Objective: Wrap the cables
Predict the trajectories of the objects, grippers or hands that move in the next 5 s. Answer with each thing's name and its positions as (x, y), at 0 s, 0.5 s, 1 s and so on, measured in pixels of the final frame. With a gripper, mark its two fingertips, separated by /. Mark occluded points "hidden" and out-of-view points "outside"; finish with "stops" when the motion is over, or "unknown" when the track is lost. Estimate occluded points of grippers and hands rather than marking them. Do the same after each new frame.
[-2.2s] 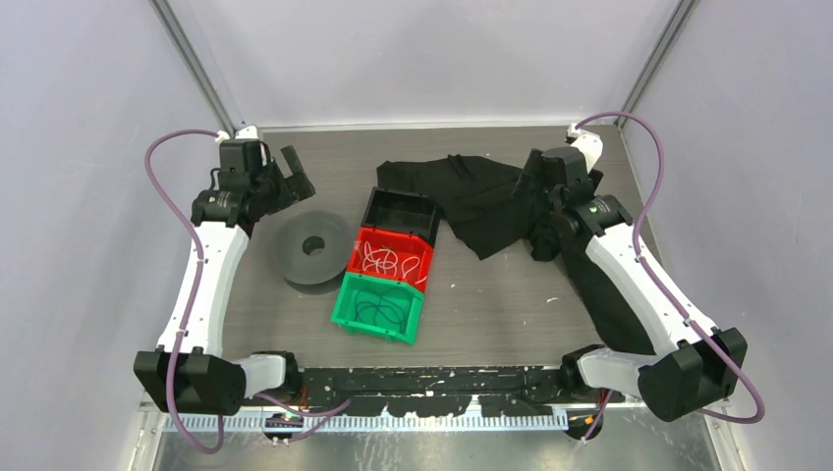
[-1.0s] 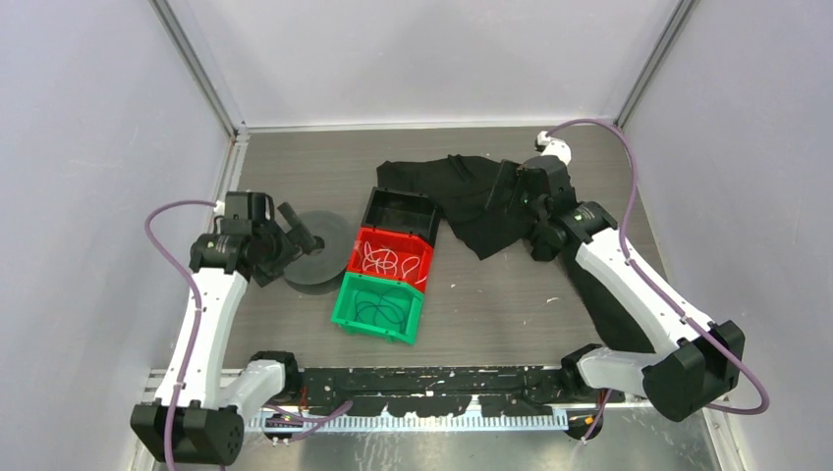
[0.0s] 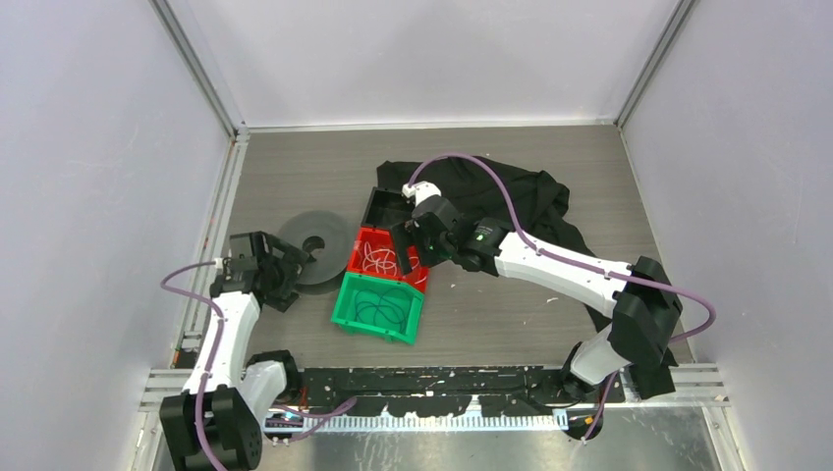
dark grey spool: (314, 251) (314, 249) (308, 229) (293, 198) (307, 207) (320, 215) (332, 222) (327, 225) (320, 229) (323, 236) (323, 240)
robot's left gripper: (297, 295)/(312, 260) (308, 278)/(317, 252) (305, 237)/(305, 235) (300, 201)/(301, 200) (332, 217)/(333, 217) (334, 220)/(343, 222) (328, 208)/(349, 213) (336, 210)/(339, 211) (322, 207)/(324, 207) (319, 211)/(320, 210) (311, 219)/(322, 209)

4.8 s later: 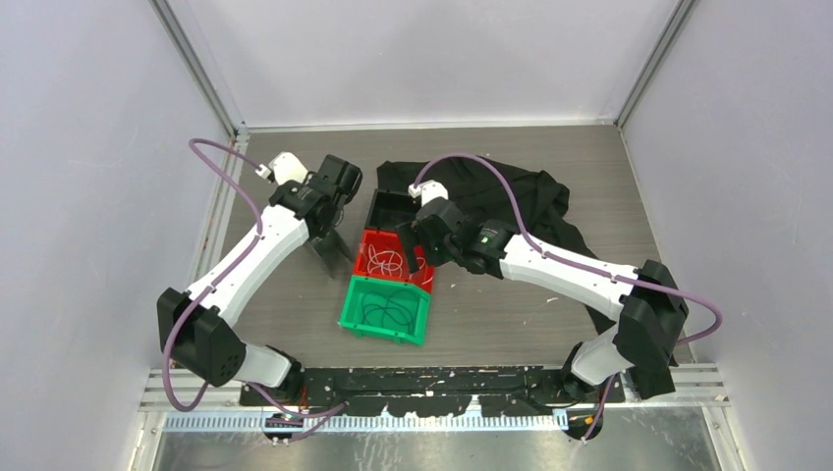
white cable: (396, 264) (395, 264) (393, 264) (393, 264) (393, 264) (393, 264) (393, 264) (392, 257) (390, 251) (388, 245) (388, 245)
robot's left gripper: (313, 218)/(321, 210) (309, 216)/(321, 205) (309, 211)/(321, 200) (309, 209)/(322, 198) (309, 210)/(322, 198) (308, 211)/(321, 199) (304, 209)/(317, 198) (322, 181)/(353, 177) (353, 175)/(388, 175) (373, 198)/(385, 180) (389, 204)/(397, 190)
robot's right gripper: (408, 258)/(443, 243) (423, 274)/(440, 269) (428, 275)/(442, 274) (425, 271)/(437, 272) (422, 277)/(433, 277) (424, 278)/(430, 278) (429, 276)/(429, 276) (410, 191)/(410, 191) stops

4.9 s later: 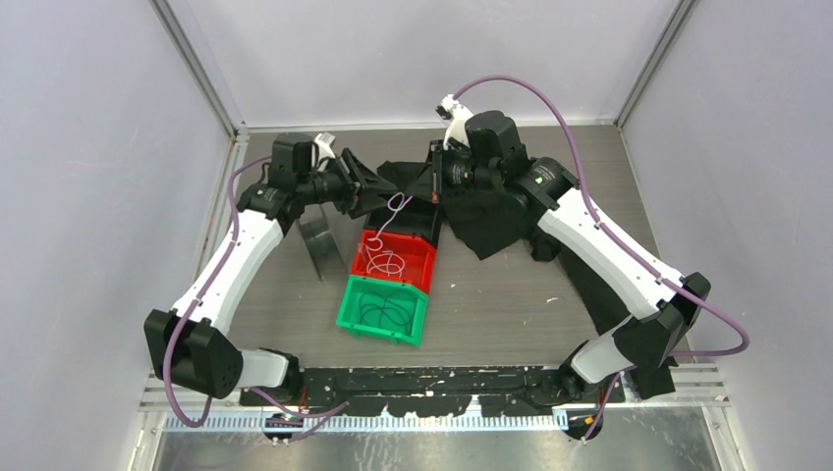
dark grey spool: (319, 239) (319, 239) (319, 239) (319, 239) (319, 239) (319, 239) (319, 239) (313, 237) (329, 196) (330, 213) (333, 223)
robot's left gripper: (388, 203)/(396, 189) (397, 200)/(397, 199) (371, 193)/(371, 193) (365, 211)/(366, 211) (367, 211)/(367, 211) (291, 199)/(325, 195) (268, 231)/(300, 219) (291, 230)/(293, 230) (302, 186)/(304, 185) (299, 200)/(300, 200) (320, 209)/(321, 210)
robot's right gripper: (409, 191)/(409, 191) (401, 194)/(415, 192) (414, 206)/(434, 194) (374, 219)/(386, 199) (368, 203)/(368, 202) (390, 192)/(390, 192) (393, 197)/(393, 197) (394, 200)/(394, 200) (391, 186)/(391, 186) (382, 181)/(382, 181) (377, 183)/(377, 183)

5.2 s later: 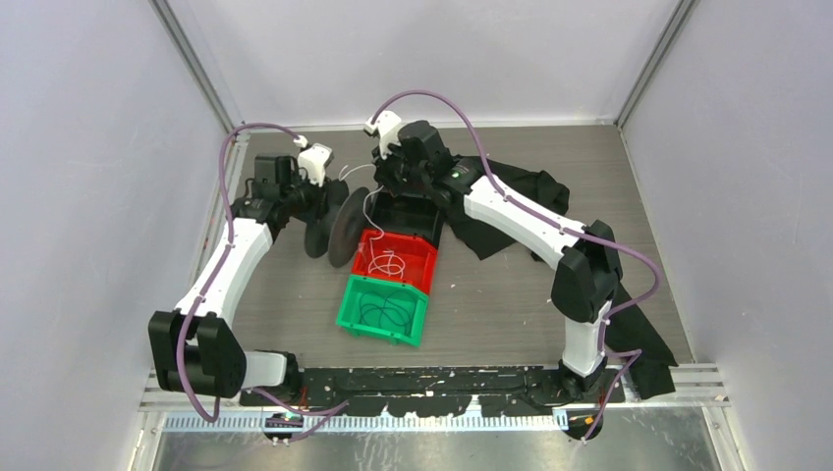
dark grey spool: (336, 223) (338, 220) (340, 219) (339, 219) (338, 220) (338, 223) (338, 225) (338, 225) (337, 225) (328, 211) (313, 181)
white cable: (379, 237) (377, 239) (376, 239) (376, 241) (376, 245) (376, 247) (376, 247) (376, 247) (376, 247) (371, 241) (361, 226)
robot's left gripper: (319, 205)/(328, 209) (315, 200)/(328, 205) (308, 201)/(324, 205) (303, 200)/(323, 204) (304, 202)/(325, 205) (308, 206)/(329, 207) (311, 206)/(327, 207) (313, 210)/(326, 211) (316, 210)/(318, 210) (314, 210)/(316, 210) (289, 165)/(290, 165)
robot's right gripper: (377, 178)/(377, 178) (376, 176)/(376, 176) (372, 174)/(372, 174) (368, 177)/(368, 177) (363, 186)/(363, 186) (353, 191)/(353, 191) (353, 199)/(353, 199) (351, 200)/(351, 200) (353, 200)/(353, 200) (353, 210)/(374, 190) (386, 179)/(414, 162)

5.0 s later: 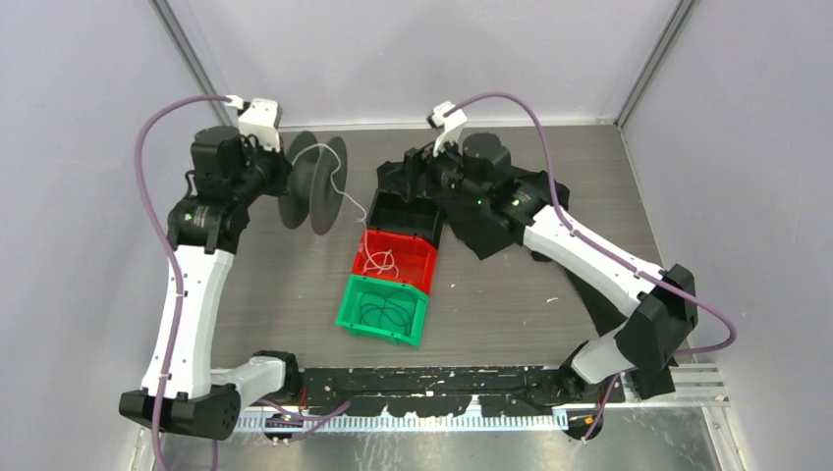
dark grey spool: (314, 183) (310, 174) (309, 170) (301, 168) (293, 166) (287, 155) (283, 143) (277, 136) (299, 126) (307, 118) (304, 114)
white cable: (362, 228) (359, 220) (357, 217) (360, 211) (363, 205) (361, 198) (336, 205) (312, 231) (341, 217) (339, 215) (335, 213)
robot's left gripper: (289, 166)/(291, 166) (282, 159)/(284, 159) (279, 152)/(281, 152) (272, 152)/(274, 152) (260, 152)/(262, 152) (253, 137)/(255, 137) (241, 126)/(244, 126) (235, 122)/(237, 122) (253, 111)/(256, 112) (262, 99)/(265, 99) (262, 98)/(265, 98)
robot's right gripper: (387, 178)/(415, 162) (357, 222)/(374, 206) (348, 238)/(358, 227) (374, 203)/(374, 203) (378, 166)/(378, 166) (379, 226)/(383, 223) (384, 234)/(393, 229) (385, 234)/(397, 229) (379, 224)/(396, 221) (363, 257)/(378, 251) (355, 265)/(372, 259)

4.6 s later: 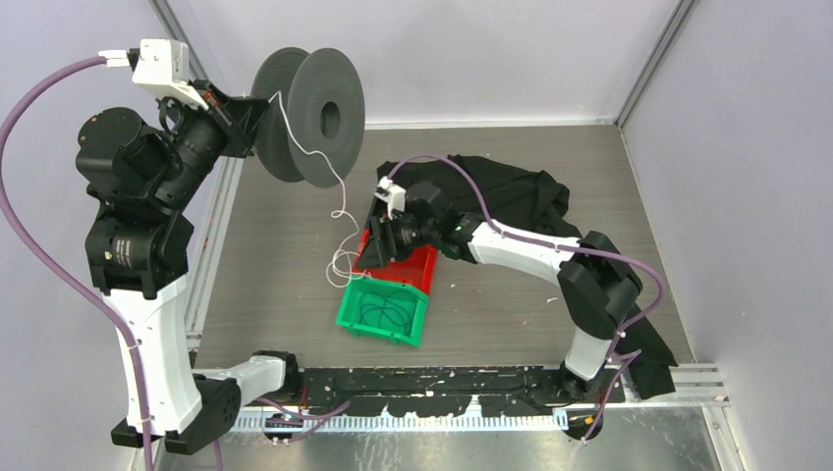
dark grey spool: (307, 117) (303, 114) (293, 103) (262, 101) (232, 99) (212, 99) (166, 110) (153, 124) (142, 127) (118, 127) (150, 119)
white cable: (337, 216) (335, 212) (334, 211) (356, 197) (376, 184) (393, 179) (384, 183) (391, 163) (368, 174) (314, 209) (216, 238)
green bin: (383, 311) (383, 311) (383, 311) (386, 302) (389, 295) stops
red bin: (393, 261) (393, 261) (393, 261) (397, 253) (400, 246) stops
thin black cable: (384, 314) (384, 314) (384, 314) (388, 305) (391, 298) stops
robot's left gripper: (262, 97)/(264, 98) (262, 98)/(264, 98) (237, 84)/(240, 85) (183, 76)/(186, 76) (171, 72)/(174, 72) (148, 72)/(151, 72) (104, 80)/(108, 80) (102, 88)/(106, 88) (90, 90)/(93, 89) (62, 99)/(66, 98) (71, 92)/(75, 91)
robot's right gripper: (358, 265)/(373, 259) (355, 262)/(372, 256) (368, 256)/(385, 249) (431, 229)/(449, 223) (500, 211)/(521, 209) (569, 198)/(592, 205) (584, 192)/(605, 205) (594, 162)/(611, 182) (576, 161)/(583, 184) (571, 168)/(574, 191) (562, 165)/(568, 186)

